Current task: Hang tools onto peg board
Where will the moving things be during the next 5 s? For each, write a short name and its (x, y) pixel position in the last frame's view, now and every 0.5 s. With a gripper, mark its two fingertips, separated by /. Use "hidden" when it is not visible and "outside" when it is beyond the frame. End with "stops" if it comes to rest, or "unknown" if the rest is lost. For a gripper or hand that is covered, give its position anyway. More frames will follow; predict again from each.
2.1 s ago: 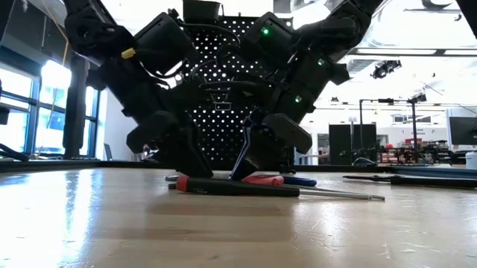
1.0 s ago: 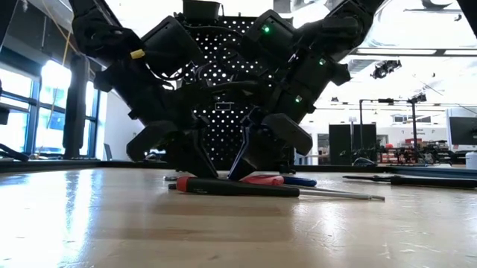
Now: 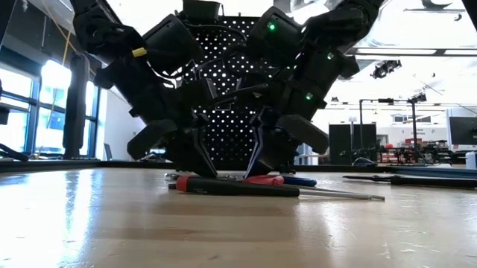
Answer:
robot's left gripper: (204, 181)/(204, 181) (204, 181)/(204, 181) (206, 180)/(206, 180) (209, 179)/(209, 179) (210, 176)/(209, 176) (197, 168)/(192, 169) (201, 165)/(197, 167) (202, 165)/(198, 166) (208, 159)/(205, 161) (206, 156)/(201, 159) (213, 153)/(206, 157)
robot's right gripper: (252, 182)/(252, 182) (239, 174)/(237, 168) (230, 188)/(230, 182) (234, 188)/(234, 188) (234, 189)/(234, 189) (236, 177)/(236, 176) (245, 178)/(243, 173) (244, 178)/(243, 174) (247, 191)/(246, 188) (247, 190)/(247, 190) (238, 185)/(238, 185)

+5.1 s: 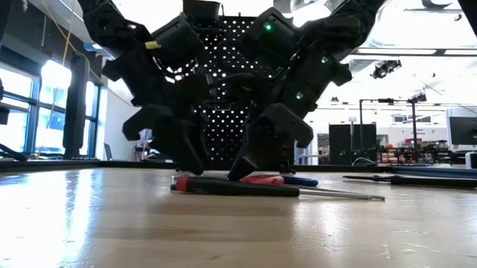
small silver wrench: (206, 179) (204, 179) (202, 172) (198, 153) (191, 116) (185, 80) (183, 50) (191, 31) (206, 13) (227, 2) hidden
robot's left gripper: (211, 158)/(203, 162) (217, 166)/(209, 170) (213, 168)/(212, 169) (212, 168)/(212, 168) (231, 129)/(231, 129) (221, 49)/(221, 49) (190, 55)/(190, 55) (197, 24)/(197, 24) outside outside outside
robot's right gripper: (237, 183)/(237, 183) (231, 164)/(231, 164) (225, 157)/(225, 157) (241, 138)/(241, 138) (273, 75)/(273, 74) (294, 30)/(293, 32) (296, 27)/(296, 28) (282, 0)/(281, 8) outside outside outside

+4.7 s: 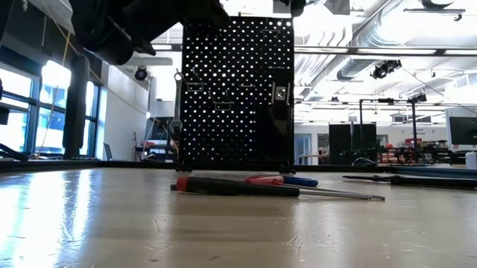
small silver wrench: hidden hidden hidden hidden hidden (267, 7) (274, 22) (277, 32) (276, 29) (276, 29) (275, 33)
robot's right gripper: outside outside outside outside outside (273, 17)/(273, 17) (281, 34)/(281, 35) (280, 43)/(280, 43) (281, 38)/(281, 38) (280, 35)/(280, 36) (281, 41)/(281, 41)

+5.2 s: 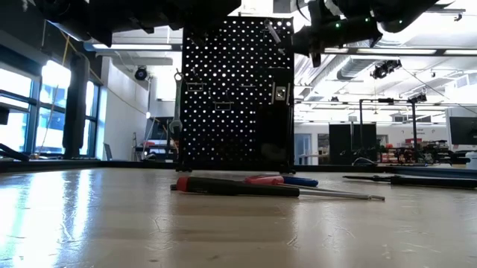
small silver wrench: (274, 36) (273, 38) (270, 40) (266, 41) (262, 41) (265, 42) (268, 42) (269, 42) (267, 42) (265, 42) (264, 42)
robot's left gripper: outside outside outside (244, 12)/outside (227, 49)/(218, 35) (211, 103)/(196, 91) (194, 116)/(174, 101) (168, 126)/(142, 110) (148, 131)/(115, 112) (120, 136)/(78, 115) (101, 156)/(57, 140)
robot's right gripper: (278, 46)/(278, 46) (276, 48)/(276, 49) (276, 54)/(277, 56) (288, 52)/(289, 57) (325, 33)/(323, 41) (369, 28)/(364, 39) (392, 19)/(385, 31) (409, 18)/(401, 30) (411, 16)/(403, 29) (410, 19)/(401, 32) (419, 25)/(408, 37)

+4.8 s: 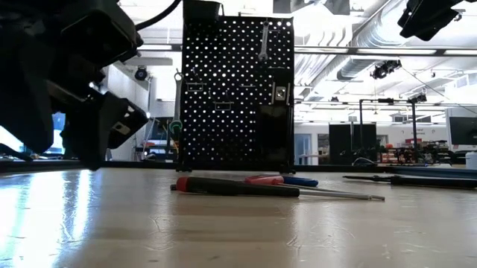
black screwdriver with red cap: (262, 189) (262, 189) (262, 189) (262, 189) (262, 189) (266, 191) (270, 162) (275, 128) (286, 106) (289, 105) (287, 111)
robot's left gripper: (103, 144)/(57, 124) (105, 156)/(64, 141) (156, 119)/(125, 108) (193, 147)/(170, 146) (214, 170)/(202, 175) (209, 182)/(205, 183) (213, 137)/(209, 138) (228, 99)/(224, 99) (237, 78)/(233, 78) (242, 75)/(238, 75) (245, 75)/(240, 76)
robot's right gripper: (415, 24)/(405, 36) (417, 22)/(407, 34) (404, 41)/(392, 51) (385, 72)/(372, 79) (379, 70)/(367, 78) (369, 63)/(358, 72) (336, 46)/(329, 57) (284, 92)/(280, 101) (254, 77)/(253, 89) (247, 110)/(247, 123) (247, 118)/(247, 120)

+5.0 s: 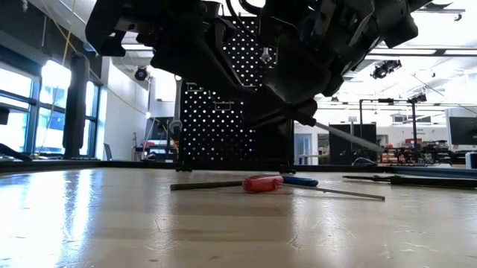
black screwdriver with red cap: (287, 111) (285, 103) (307, 29) hidden hidden hidden hidden hidden (306, 2) (285, 2) (259, 3)
robot's left gripper: (245, 75)/(240, 76) (253, 41)/(245, 38) outside outside outside outside outside outside outside outside outside
robot's right gripper: (247, 118)/(247, 120) (253, 107)/(253, 110) (276, 33)/(276, 35) outside outside outside outside outside outside outside outside

